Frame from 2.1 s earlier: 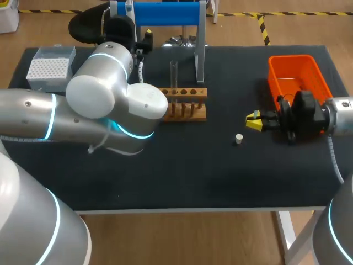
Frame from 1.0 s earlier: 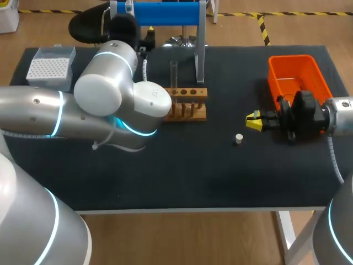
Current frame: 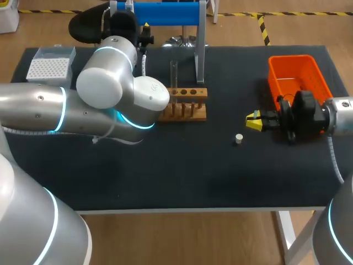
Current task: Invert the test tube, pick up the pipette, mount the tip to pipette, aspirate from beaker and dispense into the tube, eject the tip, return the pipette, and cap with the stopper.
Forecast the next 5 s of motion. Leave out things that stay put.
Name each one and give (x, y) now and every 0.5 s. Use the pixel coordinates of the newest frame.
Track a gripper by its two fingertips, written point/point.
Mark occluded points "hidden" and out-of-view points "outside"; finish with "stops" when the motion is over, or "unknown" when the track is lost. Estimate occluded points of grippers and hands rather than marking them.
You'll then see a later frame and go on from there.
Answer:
white and blue pipette: (131, 31) (131, 31) (131, 31) (131, 31) (131, 31) (131, 30) (132, 28) (133, 24) (136, 22) (135, 22) (131, 24)
robot's left gripper: (124, 22)/(144, 24) (121, 18)/(140, 20) (123, 15)/(137, 17) (124, 14)/(136, 15) (124, 12)/(136, 13) (124, 10)/(137, 12) (127, 10)/(134, 11) (129, 2)/(136, 2) outside outside/(141, 1) outside

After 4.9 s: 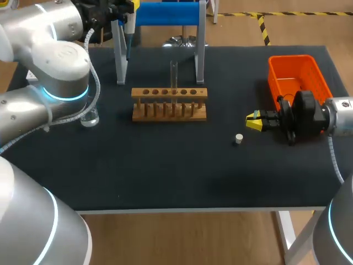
white and blue pipette: (130, 23) (133, 24) (146, 26) (159, 28) (166, 28) (173, 27) (176, 28) (176, 30) (177, 33) stops
robot's left gripper: outside/(138, 0) outside (145, 2)/(148, 7) (174, 2)/(176, 7) outside/(181, 4) outside/(181, 4) outside/(182, 1) (184, 1)/(185, 7) (185, 3)/(186, 10) stops

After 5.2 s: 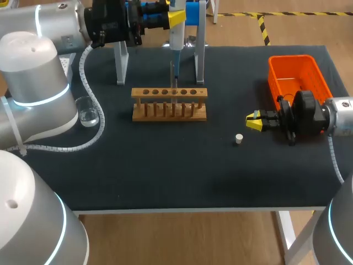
translucent blue pipette tip: (254, 118) (245, 113) (216, 98) (198, 92) (187, 89) (181, 89) (179, 89) (178, 88) (177, 86) stops
robot's right gripper: (245, 122)/(244, 121) (237, 118)/(236, 117) (208, 104)/(208, 102) (188, 96)/(188, 95) (177, 94)/(177, 93) (172, 95)/(172, 94) (170, 95)/(169, 93) (168, 94)/(168, 93) (167, 93)/(167, 91) (167, 91)/(167, 90) (167, 90)/(166, 88)

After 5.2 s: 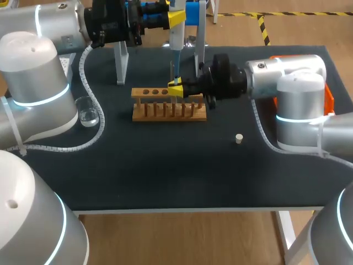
white and blue pipette: (177, 35) (177, 35) (177, 35) (176, 34) (176, 29) (176, 32) (176, 35) (176, 35) (176, 35) (162, 36) (128, 38)
translucent blue pipette tip: (176, 84) (175, 83) (175, 83) (175, 83) (174, 78) (174, 81) (174, 85) (174, 86) (174, 86) (161, 86) (130, 86)
robot's left gripper: (184, 6)/(185, 12) (184, 5)/(185, 11) (184, 5)/(185, 11) (184, 5)/(185, 11) (184, 1)/(185, 7) (184, 5)/(185, 11) (184, 6)/(185, 12) (184, 6)/(185, 12) (184, 6)/(185, 12) (177, 5)/(179, 11) (130, 11)/(132, 18)
robot's right gripper: (166, 89)/(166, 88) (166, 88)/(166, 87) (166, 88)/(166, 86) (165, 87)/(165, 85) (164, 80)/(164, 78) (165, 84)/(164, 78) (180, 106)/(175, 84) (209, 123)/(203, 98) (217, 127)/(211, 102) stops

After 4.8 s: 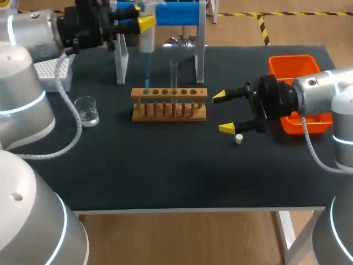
white and blue pipette: (147, 38) (99, 38) (81, 40) (73, 42) stops
translucent blue pipette tip: (147, 87) (104, 84) (90, 86) (85, 88) stops
robot's left gripper: (152, 10)/(154, 17) (100, 12)/(102, 18) (77, 19)/(78, 25) (73, 21)/(75, 27) (72, 24)/(74, 30) stops
robot's right gripper: (217, 127)/(211, 102) (217, 127)/(211, 102) (217, 127)/(211, 102) (217, 127)/(211, 102) (217, 127)/(211, 102) (217, 127)/(211, 102) (217, 127)/(211, 102) (189, 131)/(185, 105) (146, 125)/(149, 98) (124, 126)/(131, 100) (119, 127)/(131, 104)

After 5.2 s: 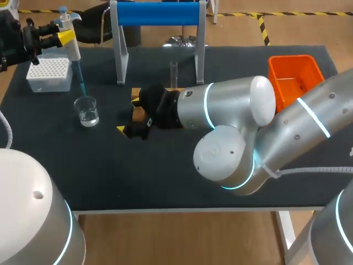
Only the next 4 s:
white and blue pipette: (72, 45) (72, 45) (72, 45) (72, 46) (72, 49) (74, 55) (76, 60) (76, 64) (77, 68)
translucent blue pipette tip: (83, 91) (83, 91) (83, 91) (83, 91) (83, 94) (84, 98) (86, 102) (87, 105) (87, 108)
robot's left gripper: (72, 25)/(73, 30) (72, 25)/(73, 30) (72, 25)/(73, 30) (72, 25)/(73, 30) (71, 28)/(73, 34) (75, 35)/(76, 41) (76, 41)/(77, 47) (76, 46)/(78, 51) (77, 49)/(78, 54)

